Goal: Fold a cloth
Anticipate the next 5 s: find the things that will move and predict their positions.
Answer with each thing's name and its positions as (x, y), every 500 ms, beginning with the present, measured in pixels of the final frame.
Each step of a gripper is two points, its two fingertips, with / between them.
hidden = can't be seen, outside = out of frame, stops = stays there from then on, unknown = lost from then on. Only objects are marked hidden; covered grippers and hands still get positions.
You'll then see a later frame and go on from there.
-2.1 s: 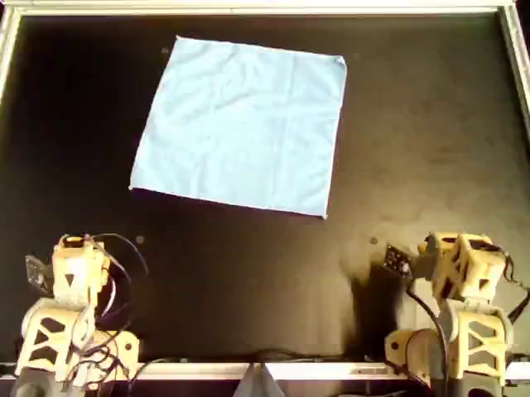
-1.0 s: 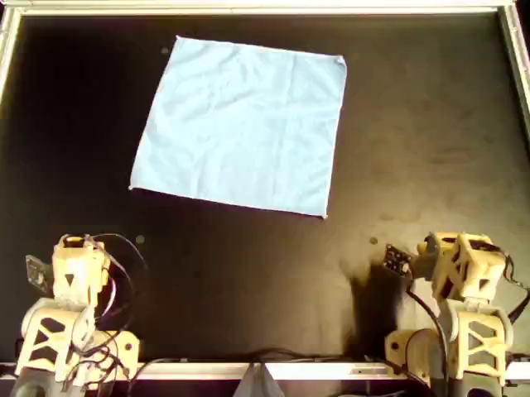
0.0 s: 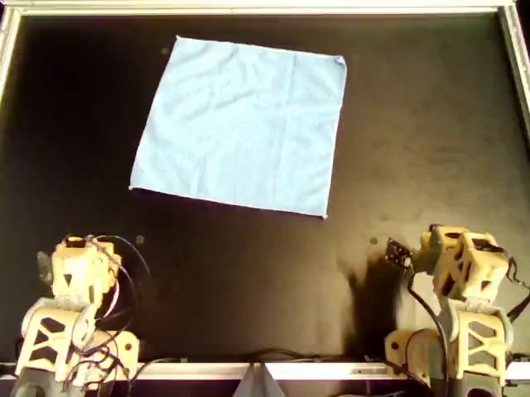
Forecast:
light blue cloth: (242, 128) (242, 128) (242, 128) (242, 128) (242, 128) (242, 128) (242, 127) (242, 124) (242, 125) (243, 126) (251, 137)
left gripper: (103, 249)/(99, 248) (120, 223)/(116, 222) (127, 216)/(121, 212) (133, 210)/(124, 202) (137, 205)/(124, 196) (144, 191)/(131, 183) (141, 181)/(136, 177) (137, 175)/(134, 173) (138, 176)/(134, 174) (139, 181)/(136, 179) (152, 203)/(149, 201)
right gripper: (431, 229)/(434, 227) (422, 201)/(427, 199) (386, 209)/(391, 198) (347, 215)/(354, 199) (312, 214)/(320, 202) (307, 209)/(315, 198) (305, 197)/(308, 194) (308, 187)/(311, 184) (309, 187)/(311, 184) (311, 185)/(314, 183) (330, 193)/(333, 190)

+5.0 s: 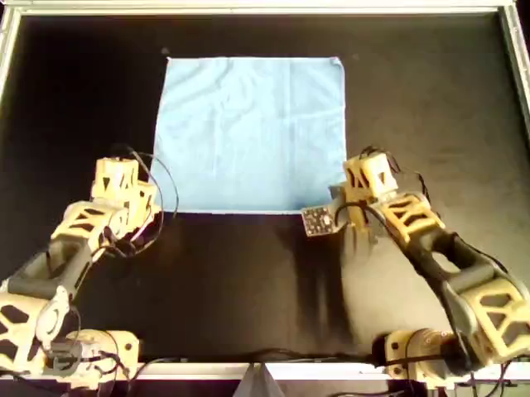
light blue cloth: (251, 137) (247, 152) (247, 155) (247, 142) (248, 128) (248, 122) (248, 120) (248, 118) (252, 114) stops
left gripper: (152, 203)/(149, 201) (146, 222)/(142, 219) (152, 228)/(149, 226) (154, 185)/(150, 183) (155, 142)/(152, 140) (156, 120)/(153, 117) (157, 112)/(154, 109) (158, 103)/(155, 101) (160, 98)/(155, 96) (159, 100)/(149, 92) (139, 86)/(128, 77)
right gripper: (330, 193)/(333, 190) (342, 208)/(344, 205) (343, 206)/(345, 203) (341, 163)/(344, 160) (340, 120)/(343, 117) (337, 99)/(340, 97) (334, 94)/(336, 92) (330, 89)/(333, 86) (335, 74)/(338, 69) (336, 79)/(341, 58) (354, 65)/(360, 48)

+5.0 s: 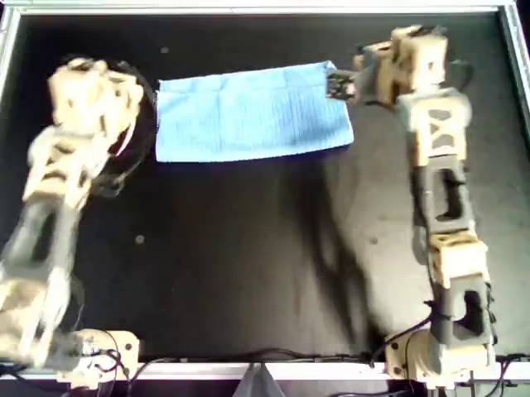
left gripper: (139, 86)/(128, 77) (77, 109)/(67, 109) (71, 150)/(61, 151) (94, 180)/(88, 180) (114, 202)/(108, 202) (121, 209)/(115, 208) (121, 203)/(115, 201) (141, 197)/(131, 190) (152, 181)/(142, 175) (162, 165)/(153, 159) (169, 155)/(161, 150)
right gripper: (354, 65)/(360, 48) (431, 75)/(443, 55) (474, 126)/(485, 115) (456, 168)/(463, 167) (420, 187)/(425, 185) (410, 189)/(415, 187) (378, 175)/(384, 165) (344, 159)/(353, 146) (338, 152)/(347, 142) (333, 145)/(341, 137) (331, 139)/(338, 134)

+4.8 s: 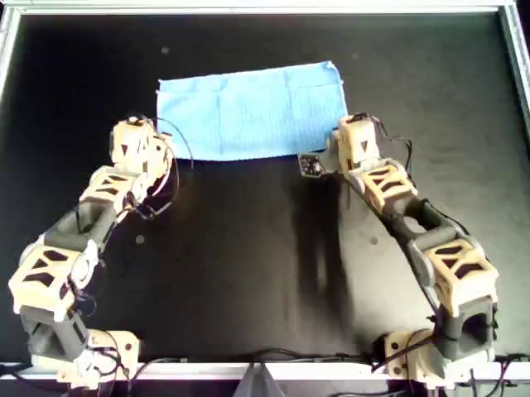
light blue cloth: (252, 115) (253, 114) (254, 116) (257, 127) (261, 139) (265, 151) (268, 160) (269, 167) (271, 173) (273, 174) (275, 176)
left gripper: (169, 156)/(160, 150) (168, 155)/(162, 151) (168, 156)/(164, 154) (170, 168)/(166, 166) (172, 180)/(168, 177) (174, 190)/(170, 187) (173, 197)/(168, 193) (172, 206)/(165, 199) (171, 214)/(161, 205) (141, 200)/(132, 194) (111, 185)/(103, 183)
right gripper: (330, 141)/(337, 134) (334, 137)/(339, 133) (338, 137)/(341, 135) (343, 148)/(347, 145) (349, 159)/(352, 156) (355, 172)/(358, 170) (360, 184)/(364, 181) (361, 191)/(366, 186) (363, 197)/(369, 191) (379, 193)/(386, 189) (396, 190)/(403, 187)

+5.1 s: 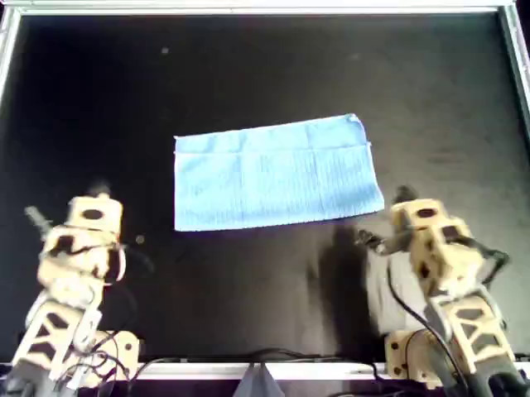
light blue cloth: (275, 176) (275, 176) (275, 176) (275, 176) (275, 176) (275, 176) (275, 176) (275, 176) (273, 176) (269, 176) (263, 175)
left gripper: (105, 182)/(97, 181) (93, 184)/(85, 184) (81, 187)/(74, 187) (69, 189)/(62, 190) stops
right gripper: (399, 189)/(407, 187) (417, 189)/(424, 187) (435, 188)/(442, 186) (453, 187)/(460, 186) (426, 198)/(433, 192) (399, 209)/(406, 199) (376, 216)/(384, 202) (372, 206)/(378, 193) (366, 196)/(370, 185) (357, 185)/(360, 179) (335, 174)/(337, 171)

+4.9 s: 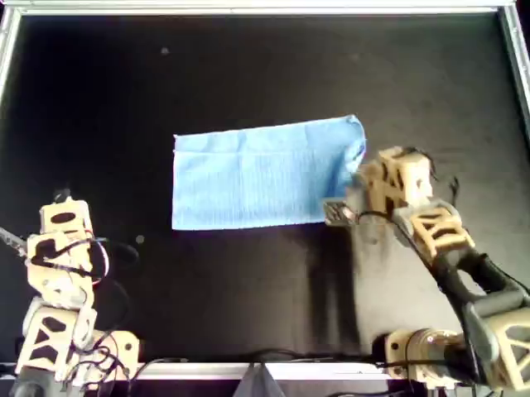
light blue cloth: (267, 175) (246, 172) (228, 177) (224, 178) stops
right gripper: (350, 177)/(353, 174) (273, 163)/(276, 160) (208, 190)/(210, 186) (183, 193)/(187, 186) (185, 188)/(190, 181) (271, 180)/(276, 174) (393, 171)/(398, 167) (424, 185)/(430, 183) (417, 191)/(423, 189) (413, 191)/(420, 189) (412, 191)/(419, 189)

